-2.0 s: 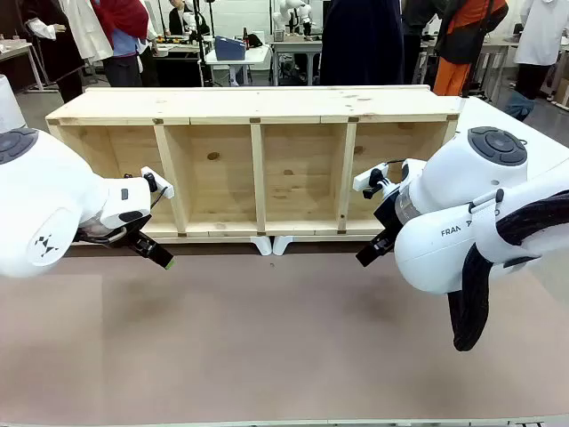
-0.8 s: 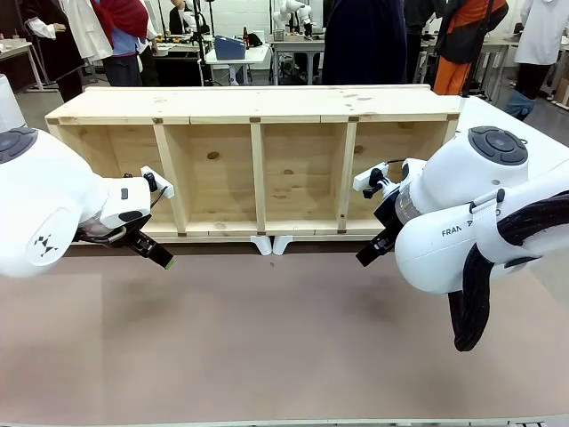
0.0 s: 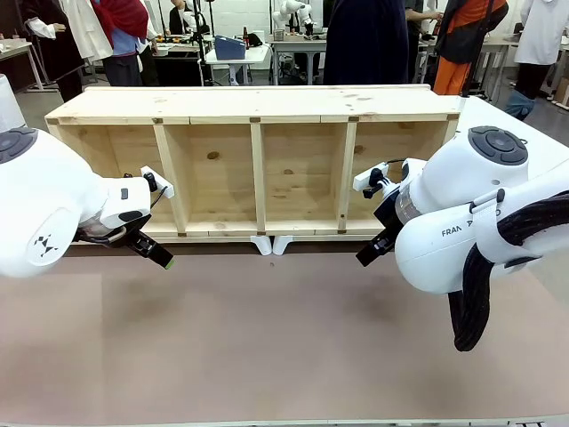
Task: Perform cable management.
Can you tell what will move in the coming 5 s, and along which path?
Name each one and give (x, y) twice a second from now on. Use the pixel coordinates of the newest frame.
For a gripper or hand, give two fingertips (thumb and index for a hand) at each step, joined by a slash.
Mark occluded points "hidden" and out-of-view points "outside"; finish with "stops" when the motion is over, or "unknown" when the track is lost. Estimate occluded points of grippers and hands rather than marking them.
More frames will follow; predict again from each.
robot's left gripper: (173, 266)/(144, 247) (167, 244)/(137, 225) (136, 211)/(102, 190) (68, 190)/(29, 167) outside outside stops
robot's right gripper: (391, 242)/(362, 262) (407, 220)/(376, 241) (443, 190)/(408, 213) (498, 165)/(456, 188) (542, 163)/(496, 184) (533, 171)/(489, 192) stops

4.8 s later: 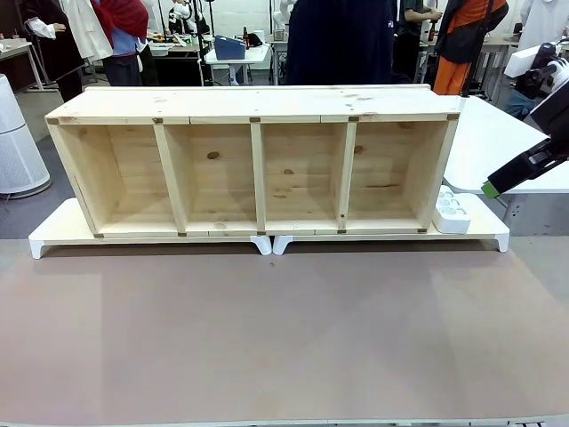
black power cable with plug: hidden hidden (295, 25) (191, 73) hidden hidden hidden hidden hidden (219, 246) (220, 251)
human hand: outside outside (300, 27)/(284, 28) (204, 48)/(190, 58) outside outside outside outside outside outside outside

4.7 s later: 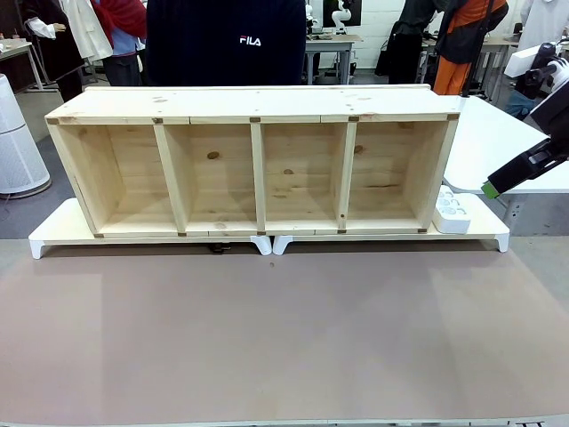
black power cable with plug: (219, 246) (220, 254) (222, 261) (224, 272) (226, 287) (227, 295) (221, 302) (220, 304) (219, 306) stops
robot's right gripper: (531, 171)/(487, 192) (531, 171)/(487, 192) (531, 171)/(487, 192) (531, 171)/(487, 192) (531, 171)/(487, 192) (531, 171)/(487, 192) (531, 171)/(487, 192) (531, 171)/(487, 192) (531, 171)/(487, 192) (530, 170)/(486, 192) (477, 149)/(435, 177)

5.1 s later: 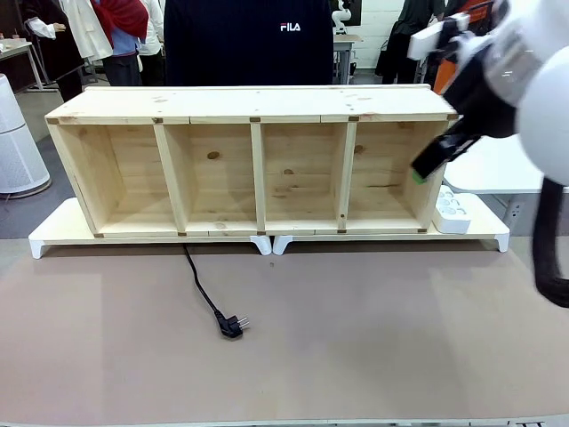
robot's right gripper: (458, 149)/(417, 178) (354, 180)/(316, 206) (293, 201)/(255, 227) (276, 215)/(237, 239) (265, 238)/(230, 266) (253, 258)/(218, 287) (252, 257)/(217, 286) (254, 257)/(219, 286) (260, 278)/(223, 303) (241, 297)/(203, 323) (228, 313)/(192, 340)

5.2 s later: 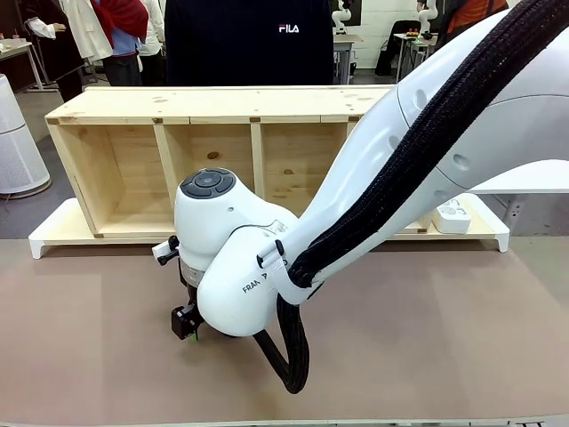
black power cable with plug: (215, 306) (215, 306) (215, 304) (215, 300) (216, 298) (217, 297) (214, 297) (211, 295) (209, 294) (218, 294) (246, 282)
robot's right gripper: (226, 314)/(196, 337) (222, 321)/(210, 330) (219, 323)/(216, 326) (221, 319)/(215, 324) (226, 312)/(219, 317) (232, 313)/(225, 317) (232, 314)/(225, 318) (232, 314)/(225, 318) (232, 314)/(225, 319) (253, 324)/(246, 328) (297, 326)/(289, 329)

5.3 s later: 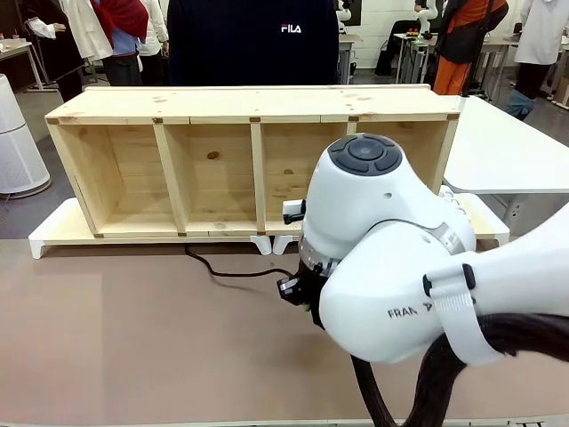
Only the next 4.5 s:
black power cable with plug: (263, 274) (274, 264) (279, 261) (305, 256) (335, 253) (366, 252) (379, 250) (381, 249) (382, 248) (375, 234)
robot's right gripper: (315, 306)/(307, 308) (330, 293)/(322, 294) (353, 282)/(345, 282) (380, 273)/(372, 272) (418, 264)/(410, 264) (461, 260)/(453, 259) (471, 259)/(463, 258) (471, 259)/(463, 258) (477, 256)/(469, 255) (483, 232)/(475, 232)

